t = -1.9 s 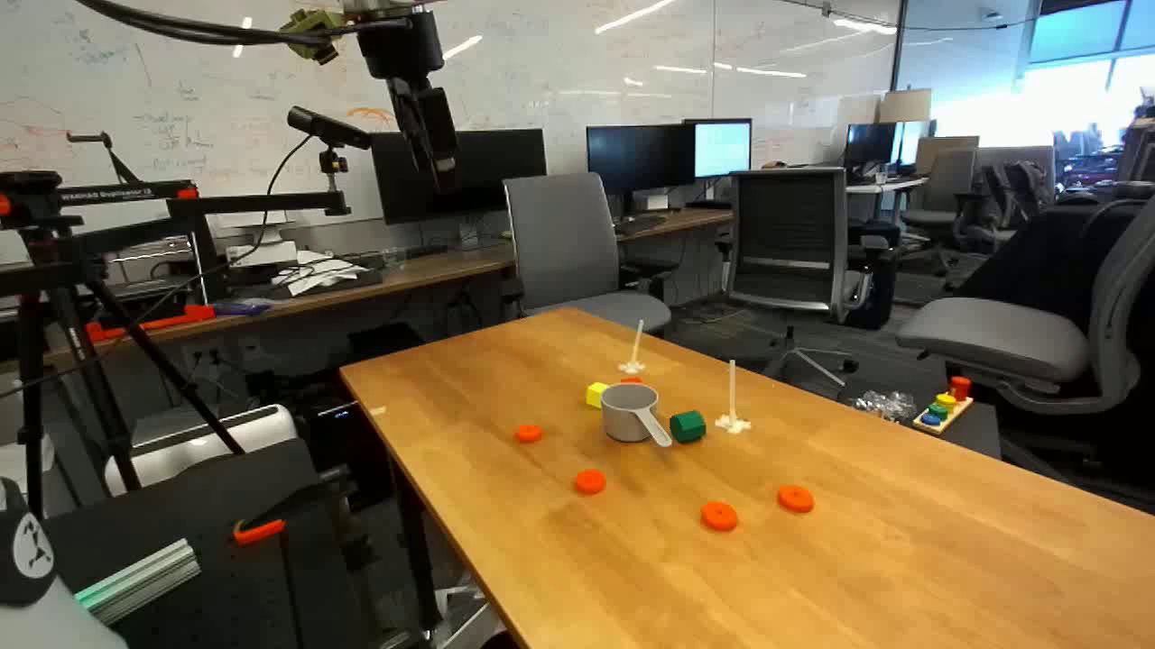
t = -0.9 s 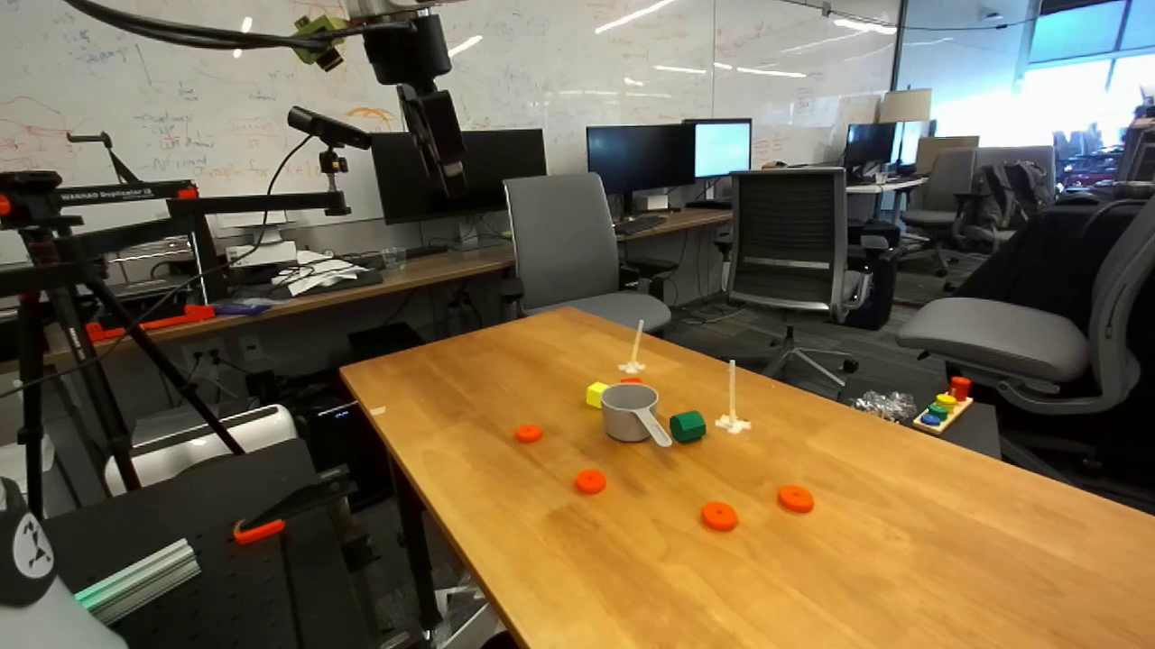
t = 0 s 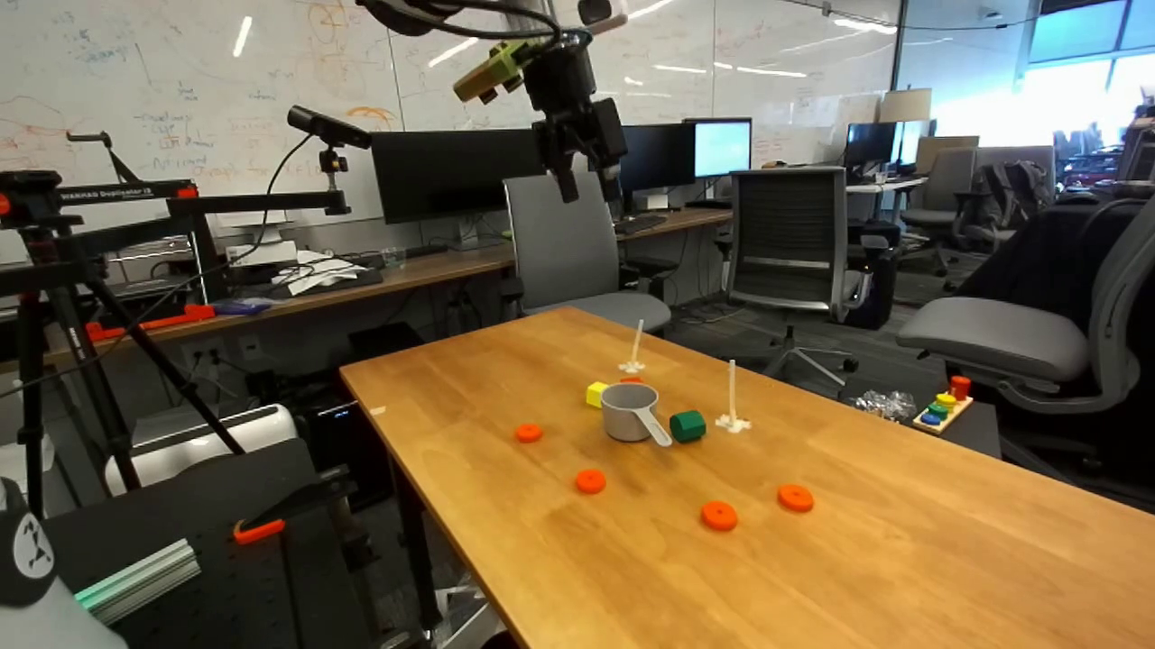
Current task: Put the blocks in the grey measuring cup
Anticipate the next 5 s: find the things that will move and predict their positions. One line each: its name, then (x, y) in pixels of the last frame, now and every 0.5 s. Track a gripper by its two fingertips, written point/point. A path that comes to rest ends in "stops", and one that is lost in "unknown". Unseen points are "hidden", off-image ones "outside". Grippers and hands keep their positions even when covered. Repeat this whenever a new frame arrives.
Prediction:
yellow block: (597, 395) (597, 395) (597, 395) (597, 395) (597, 395) (597, 395) (597, 395) (597, 395) (597, 395) (600, 385) (603, 371)
gripper: (614, 198)/(574, 201) (611, 263)/(572, 259) (616, 283)/(579, 277) (616, 293)/(577, 287) (592, 335)/(551, 327) (605, 349)/(563, 341) (625, 361)/(583, 353) (613, 380)/(574, 367) (615, 386)/(577, 371) (614, 394)/(587, 383) (611, 393)/(596, 386)

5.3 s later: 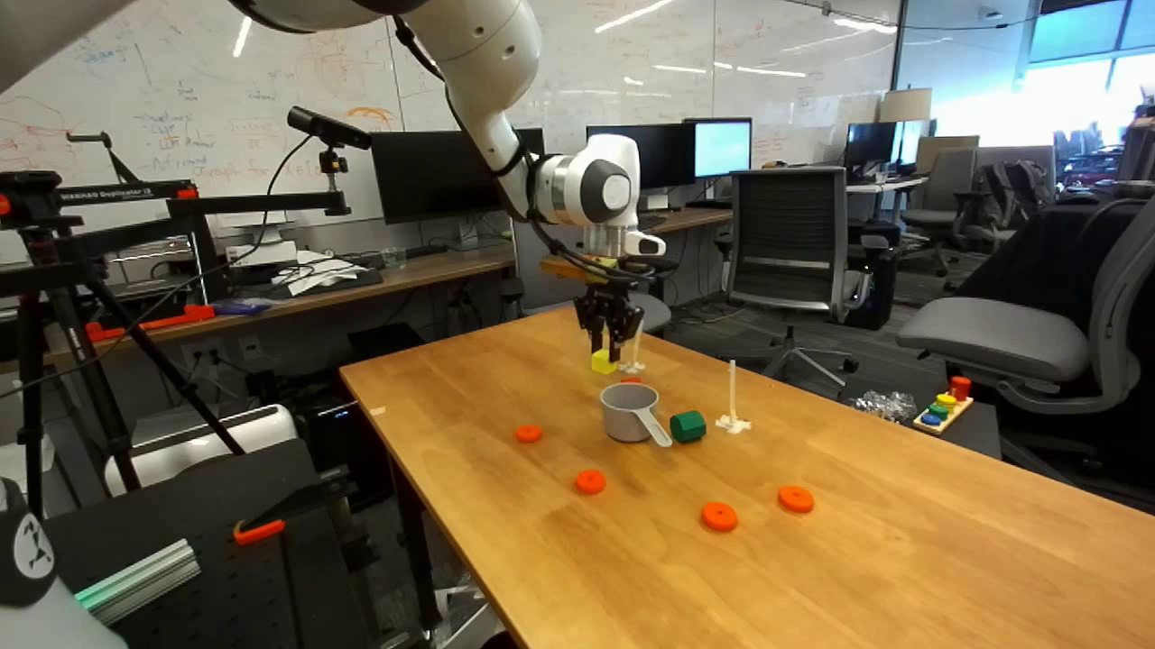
yellow block: (605, 362) (611, 324) (618, 320) (625, 367) (632, 415) stops
gripper: (614, 361)/(599, 356) (622, 289)/(606, 288) (626, 311)/(609, 310) (626, 349)/(610, 346) (641, 347)/(607, 340) (640, 335)/(600, 328) (627, 314)/(577, 311) (632, 313)/(579, 310) (648, 317)/(589, 317) (670, 313)/(611, 316) (664, 329)/(609, 329)

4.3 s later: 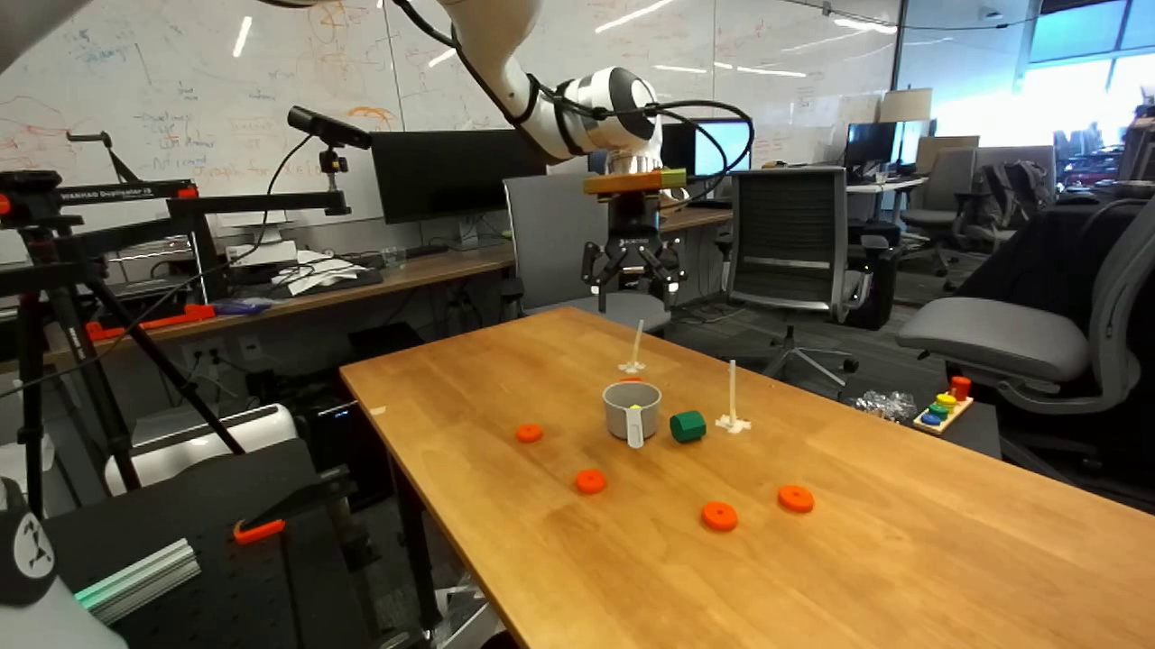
gripper: (667, 311)/(607, 313) (665, 323)/(609, 324) (666, 354)/(612, 353) (661, 372)/(607, 370) (662, 371)/(608, 369) (657, 376)/(604, 375) (656, 377)/(603, 376) (659, 380)/(606, 379) (667, 376)/(613, 377) (658, 380)/(608, 381) (644, 392)/(609, 392)

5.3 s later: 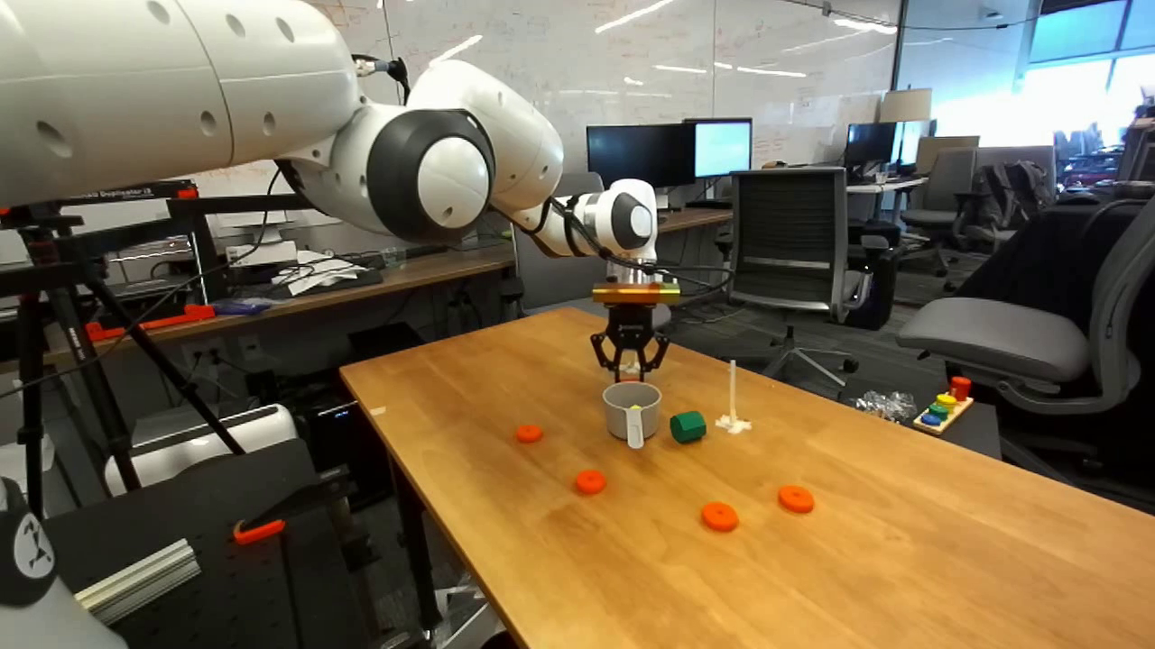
red-orange block: (632, 388) (634, 385) (641, 354) (638, 343) (634, 355) (630, 369) (627, 391) (624, 415) stops
gripper: (642, 393)/(621, 392) (646, 391)/(625, 390) (654, 356)/(634, 356) (653, 345)/(632, 344) (649, 359)/(628, 357) (652, 369)/(630, 367) (639, 392)/(609, 387) (638, 399)/(581, 390) (664, 384)/(604, 377) (702, 372)/(648, 356) (702, 368)/(654, 347)

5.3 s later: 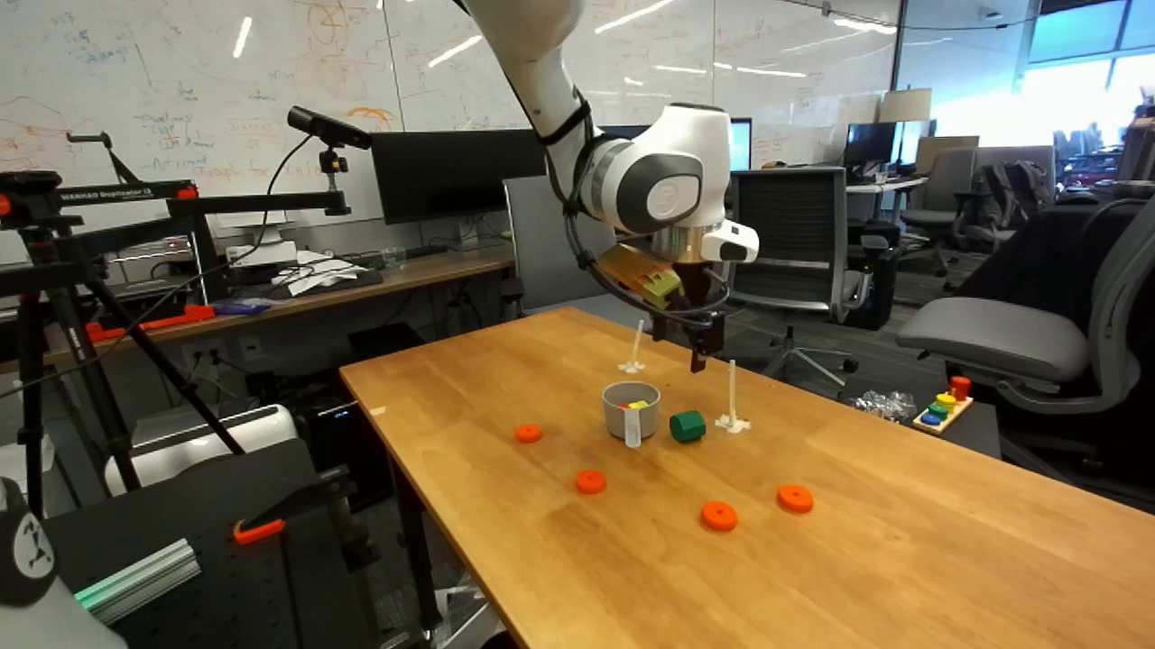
gripper: (697, 370)/(660, 342) (701, 386)/(681, 350) (697, 405)/(692, 365) (672, 416)/(673, 377) (677, 413)/(679, 377) (684, 408)/(675, 375) (689, 403)/(671, 376) (714, 416)/(691, 388) (710, 436)/(687, 407) (708, 429)/(695, 412) (706, 427)/(698, 415)

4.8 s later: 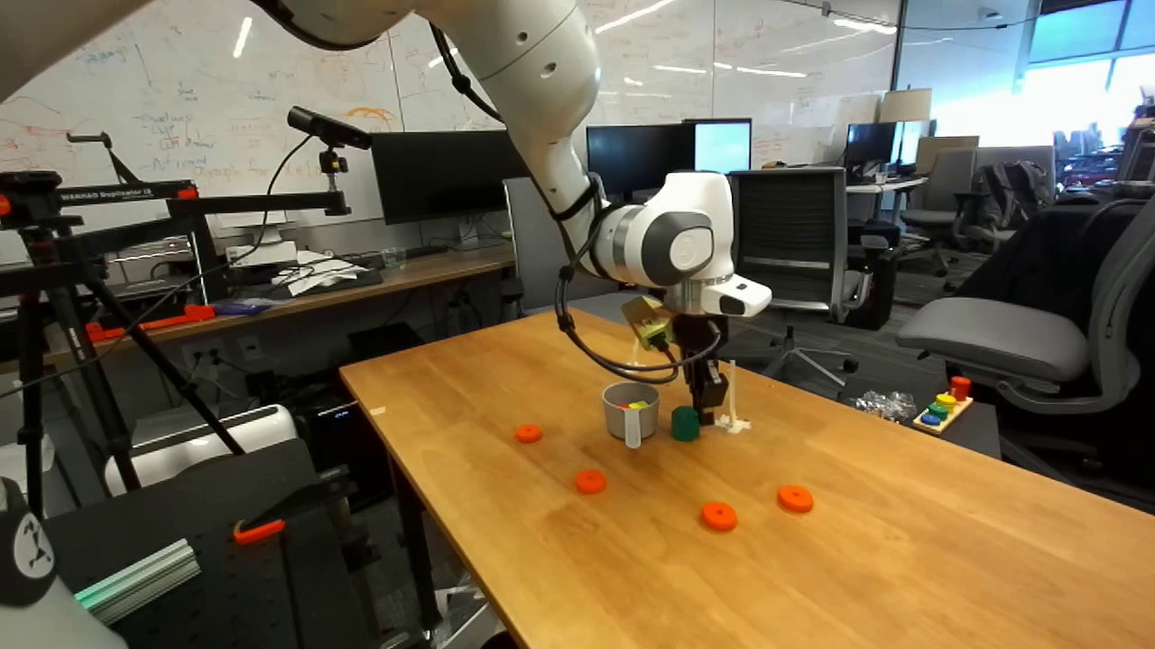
green cylindrical block: (686, 424) (677, 424) (675, 424) (675, 422) (678, 395) (680, 368) (678, 349) (664, 353) (650, 356) (639, 364) (636, 382)
gripper: (706, 425)/(701, 417) (695, 430)/(680, 408) (690, 424)/(673, 395) (681, 433)/(665, 404) (678, 435)/(669, 416) (682, 420)/(675, 407) (687, 342)/(678, 331) (668, 343)/(661, 330) (650, 368)/(645, 355) (643, 376)/(639, 362) (640, 391)/(635, 362)

